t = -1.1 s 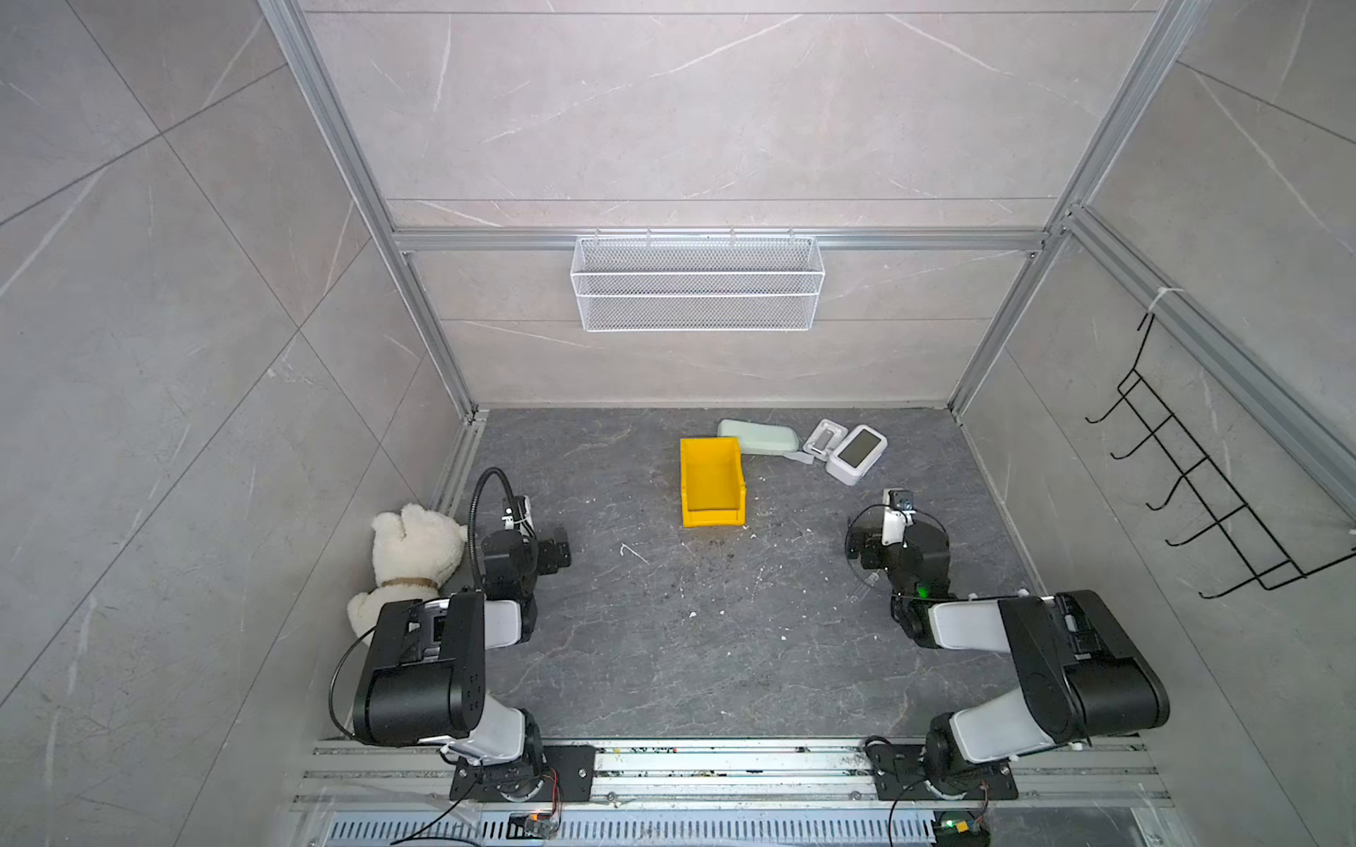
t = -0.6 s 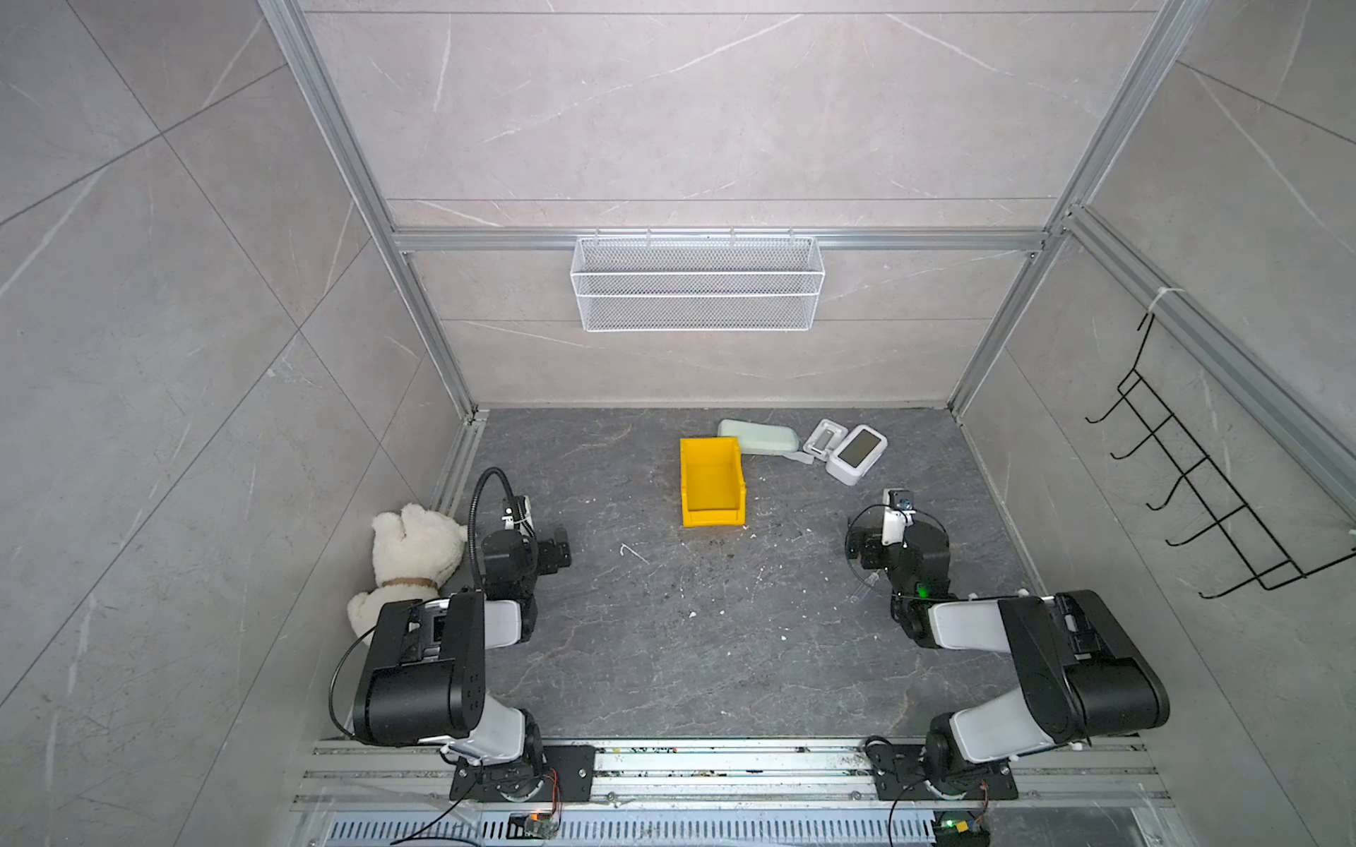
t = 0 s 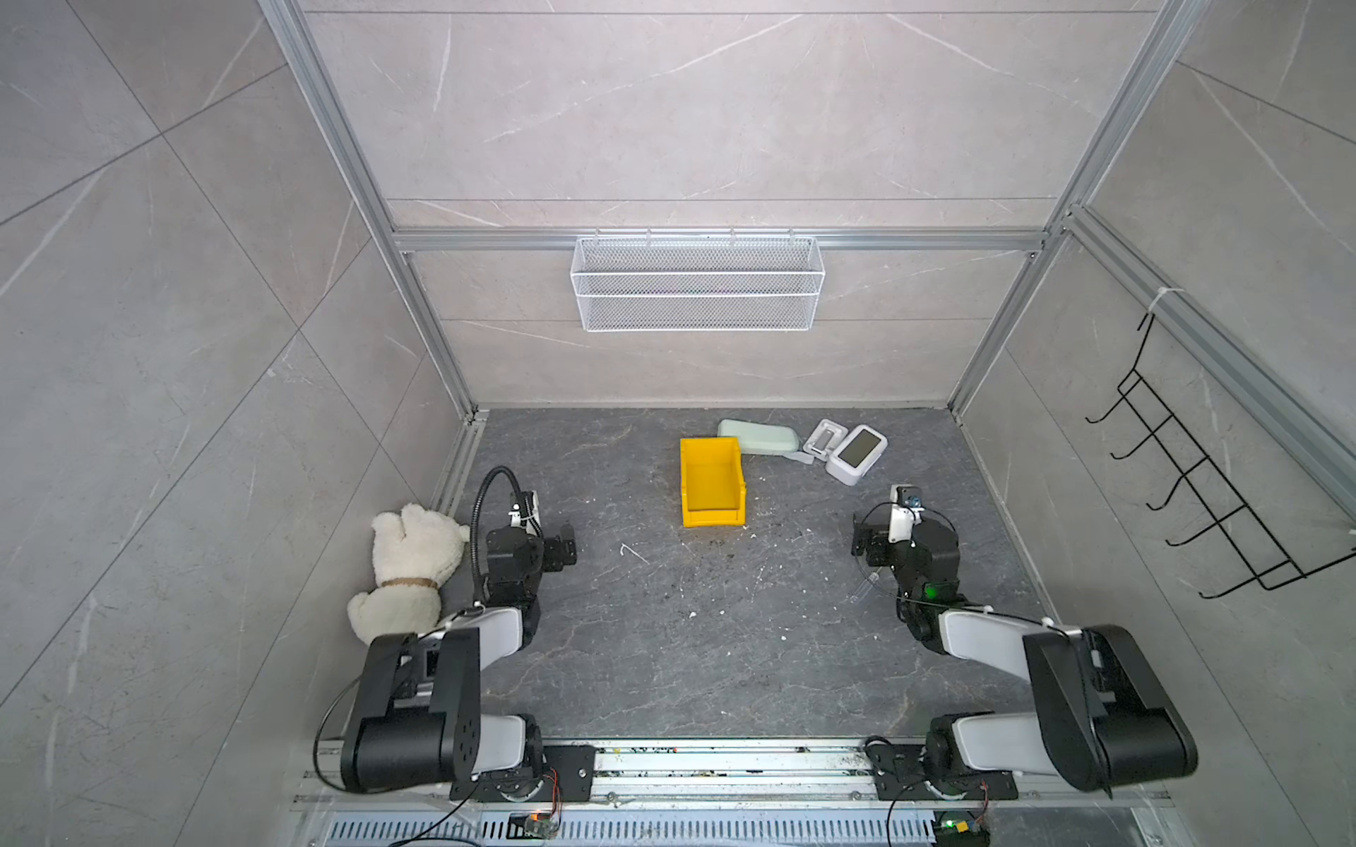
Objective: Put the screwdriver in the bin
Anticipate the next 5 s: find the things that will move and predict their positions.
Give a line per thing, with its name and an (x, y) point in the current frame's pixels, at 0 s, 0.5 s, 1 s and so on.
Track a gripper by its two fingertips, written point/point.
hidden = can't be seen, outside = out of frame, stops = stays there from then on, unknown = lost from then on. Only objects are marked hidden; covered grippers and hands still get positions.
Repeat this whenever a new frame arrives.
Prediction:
left gripper: (515, 527)/(538, 527) (646, 538)/(670, 551) (701, 585)/(709, 601) (716, 589)/(722, 598) (724, 592)/(728, 598) (720, 599)/(724, 606) (717, 599)/(721, 606) (703, 600)/(707, 607) (688, 608)/(692, 615) stops
right gripper: (892, 521)/(917, 521) (924, 521)/(951, 523) (911, 558)/(937, 560) (876, 578)/(894, 567) (865, 584)/(874, 572) (867, 579)/(871, 575) (859, 569)/(863, 564) (798, 530)/(802, 525) (721, 502)/(725, 498) (701, 493)/(706, 489) (700, 493)/(708, 488)

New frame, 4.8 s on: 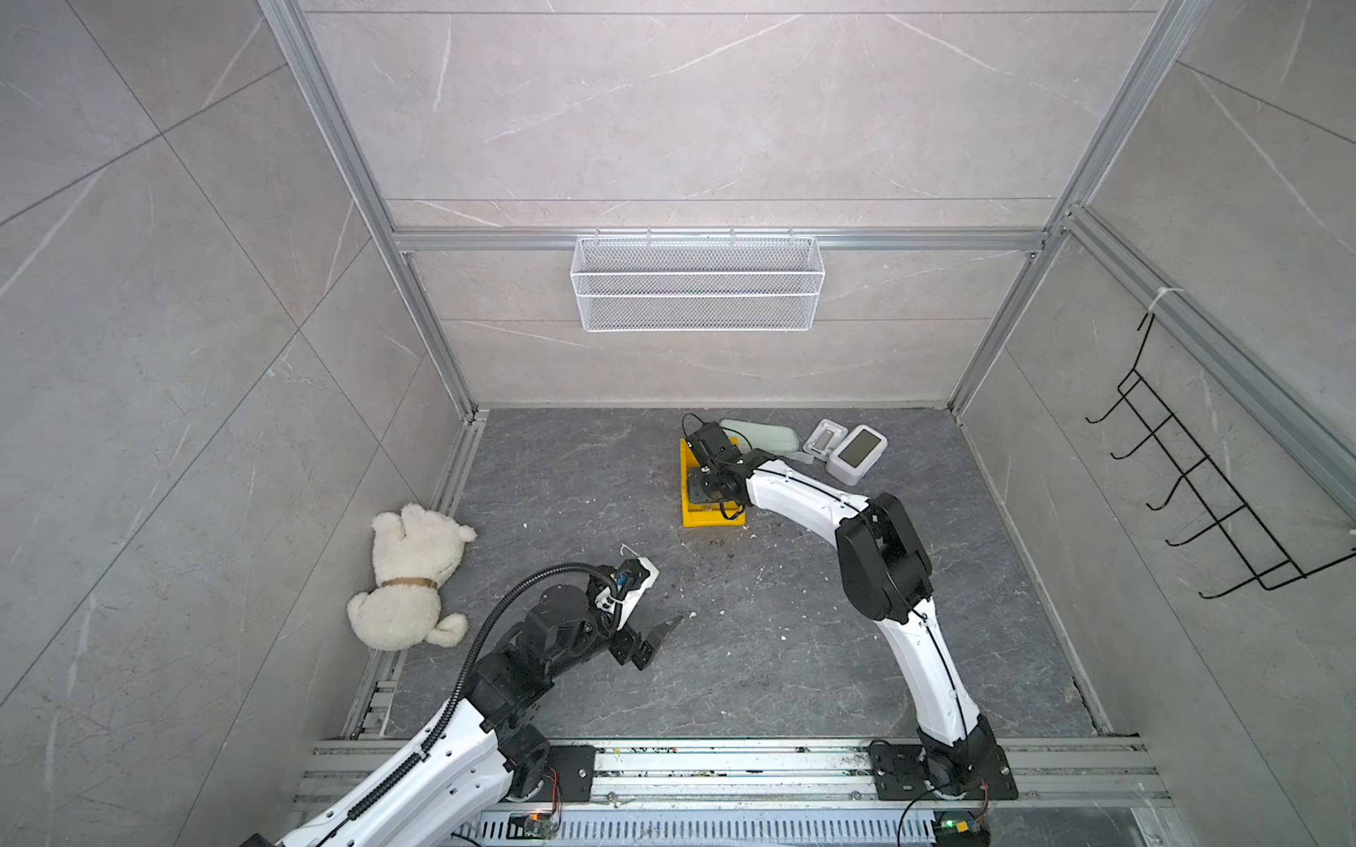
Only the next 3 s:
left gripper: (684, 612)/(689, 618) (684, 612)/(689, 618) (646, 589)/(657, 599) (577, 557)/(596, 561) (524, 531)/(548, 531) (511, 529)/(534, 529) (511, 529)/(534, 529)
right gripper: (701, 493)/(706, 489) (697, 493)/(712, 485) (733, 470)/(754, 464) (830, 506)/(854, 505) (876, 529)/(901, 529) stops

